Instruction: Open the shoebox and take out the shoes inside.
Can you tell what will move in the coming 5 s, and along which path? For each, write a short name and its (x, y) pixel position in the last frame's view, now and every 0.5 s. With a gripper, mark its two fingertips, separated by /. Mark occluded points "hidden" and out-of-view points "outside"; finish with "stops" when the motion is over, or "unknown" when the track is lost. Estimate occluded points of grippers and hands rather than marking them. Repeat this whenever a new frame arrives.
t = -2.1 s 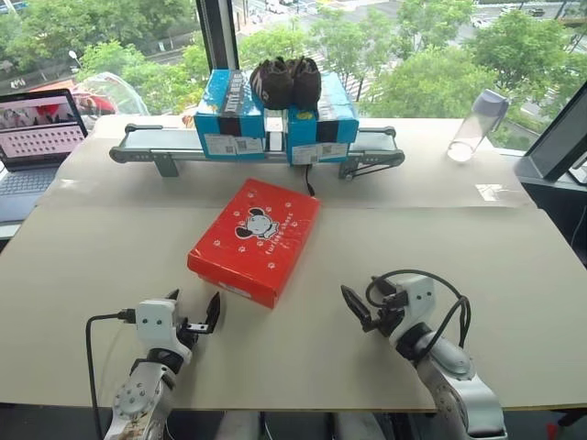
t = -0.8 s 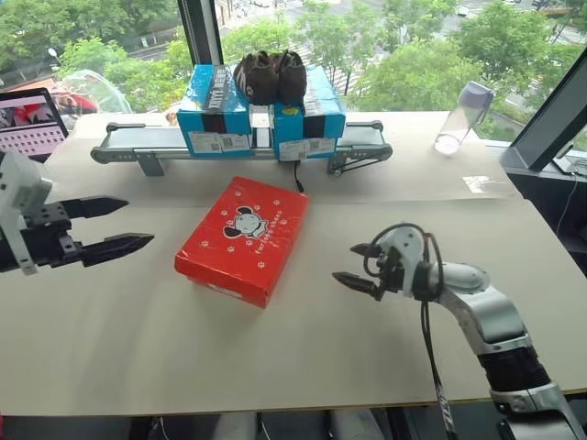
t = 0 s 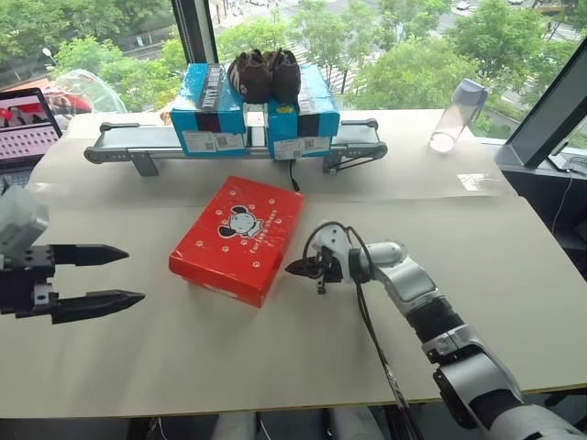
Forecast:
red shoebox: (238, 239) (229, 234) (205, 230) (204, 238) stops
gray shoe with white sole: hidden (254, 241) (243, 244) (241, 244) stops
gray shoe with white sole: hidden (214, 246) (199, 242) stops
blue cardboard box: (303, 112) (294, 111) (283, 111) (280, 110) stops
blue box with black tape: (208, 110) (200, 110) (187, 111) stops
dark brown sneaker: (249, 76) (240, 75) (229, 74) (227, 74) (227, 74) (227, 74) (227, 74) (227, 75) (228, 77) (224, 75) (224, 75)
dark brown sneaker: (284, 75) (275, 74) (263, 73) (260, 73) (260, 73) (260, 73) (260, 73) (261, 74) (262, 76) (258, 74) (258, 74)
left gripper: (129, 255)/(145, 295) (120, 287)/(135, 329) (132, 300)/(147, 351) (151, 294)/(167, 347) (162, 271)/(177, 319) (142, 238)/(164, 284) (122, 205)/(151, 248) (99, 192)/(134, 236) (97, 188)/(133, 235) (103, 183)/(138, 228) (106, 183)/(138, 228)
right gripper: (285, 269)/(290, 265) (249, 197)/(254, 192) (146, 139)/(153, 134) (174, 167)/(180, 161) (203, 207)/(209, 199) (216, 209)/(221, 201) (228, 211)/(233, 203) (225, 221)/(229, 213) (224, 213)/(227, 205) (236, 191)/(239, 184) (238, 212)/(242, 205)

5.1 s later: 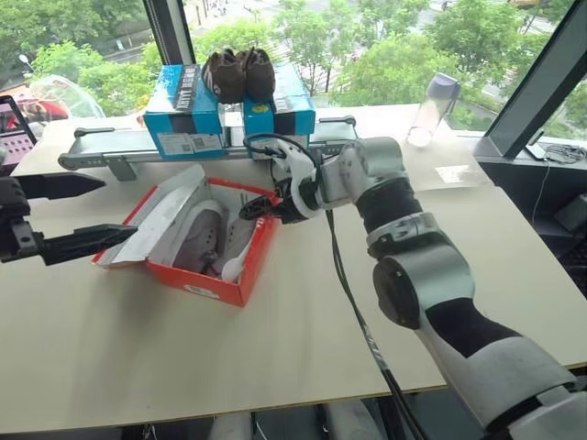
red shoebox: (204, 238) (199, 238) (195, 237) (195, 237) (195, 237) (207, 220) (212, 206) (211, 212) (215, 229) (219, 228) (221, 227)
gray shoe with white sole: (238, 243) (236, 241) (234, 239) (234, 239) (237, 239) (250, 250) (250, 255) (234, 239) (256, 224) (321, 237) (366, 244)
gray shoe with white sole: (197, 242) (194, 241) (192, 240) (192, 240) (192, 240) (216, 240) (227, 236) (216, 234) (213, 237) (218, 234) (221, 233)
blue cardboard box: (278, 110) (275, 110) (272, 110) (272, 110) (272, 110) (267, 112) (264, 113) (268, 109) (275, 98) (278, 84) (273, 71)
blue box with black tape: (183, 112) (181, 112) (178, 113) (178, 113) (178, 113) (172, 116) (168, 117) (172, 113) (179, 109) (185, 108) (188, 107)
dark brown sneaker: (224, 75) (221, 76) (218, 76) (218, 76) (218, 76) (212, 79) (209, 78) (213, 77) (223, 87) (236, 103) (244, 113)
dark brown sneaker: (258, 74) (255, 75) (253, 75) (253, 75) (253, 75) (246, 78) (243, 78) (248, 73) (253, 70) (249, 69) (241, 73)
left gripper: (106, 183)/(138, 228) (90, 183)/(125, 226) (70, 184)/(109, 225) (58, 190)/(103, 230) (57, 183)/(102, 225) (65, 182)/(109, 223) (77, 181)/(120, 222) (108, 189)/(144, 231) (142, 202)/(171, 243) (154, 200)/(179, 241) (150, 199)/(173, 240)
right gripper: (238, 216)/(243, 209) (225, 215)/(232, 193) (215, 213)/(217, 179) (228, 221)/(205, 203) (253, 242)/(223, 228) (262, 253)/(243, 241) (262, 256)/(251, 246) (257, 238)/(248, 228) (284, 225)/(277, 215) (341, 245)/(338, 229) (367, 258)/(366, 230)

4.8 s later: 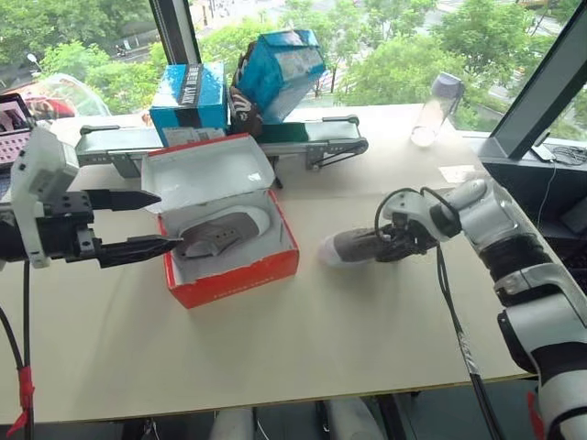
gray shoe with white sole: (221, 233) (220, 233) (219, 234) (217, 235) (216, 238) (215, 242) (213, 241) (283, 116) (385, 183) (381, 265) (379, 275)
blue cardboard box: (280, 76) (267, 71) (259, 71) (250, 71) (249, 71) (247, 72) (250, 71) (255, 70) (247, 69) stops
blue box with black tape: (189, 107) (187, 107) (184, 108) stops
left gripper: (161, 199)/(183, 240) (122, 206)/(150, 244) (75, 218)/(112, 251) (28, 229)/(73, 258) (41, 224)/(86, 255) (56, 219)/(98, 250) (75, 212)/(116, 242) (129, 206)/(159, 238) (154, 209)/(177, 240) (169, 204)/(190, 236) (161, 210)/(183, 242)
right gripper: (376, 258)/(374, 237) (339, 252)/(338, 222) (291, 242)/(289, 208) (243, 232)/(241, 194) (246, 233)/(243, 207) (246, 236)/(242, 221) (249, 230)/(246, 219) (327, 136)/(330, 126) (426, 193)/(429, 181) (422, 269)/(428, 252) (412, 276)/(415, 258)

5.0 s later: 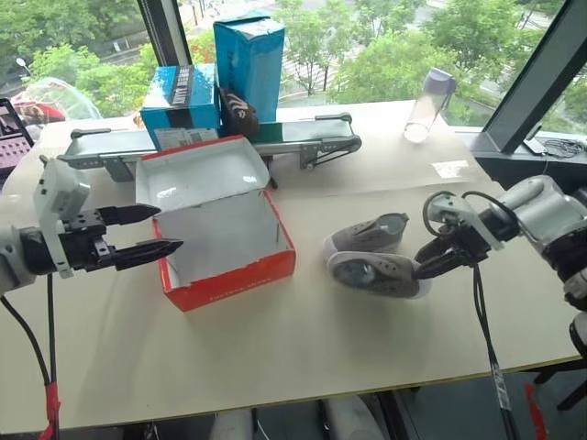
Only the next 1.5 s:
red shoebox: (216, 228) (216, 228) (227, 226) (235, 225)
gray shoe with white sole: (365, 238) (365, 238) (373, 240) (379, 241)
blue cardboard box: (249, 70) (249, 70) (263, 71) (273, 73)
blue box with black tape: (181, 108) (181, 108) (194, 107) (204, 106)
dark brown sneaker: (238, 115) (238, 115) (250, 114) (260, 115)
left gripper: (161, 210)/(183, 242) (159, 207)/(182, 237) (66, 224)/(105, 224) (50, 252)/(94, 241)
right gripper: (412, 276)/(415, 258) (405, 225)/(409, 202) (413, 191)/(437, 180) (430, 177)/(465, 172)

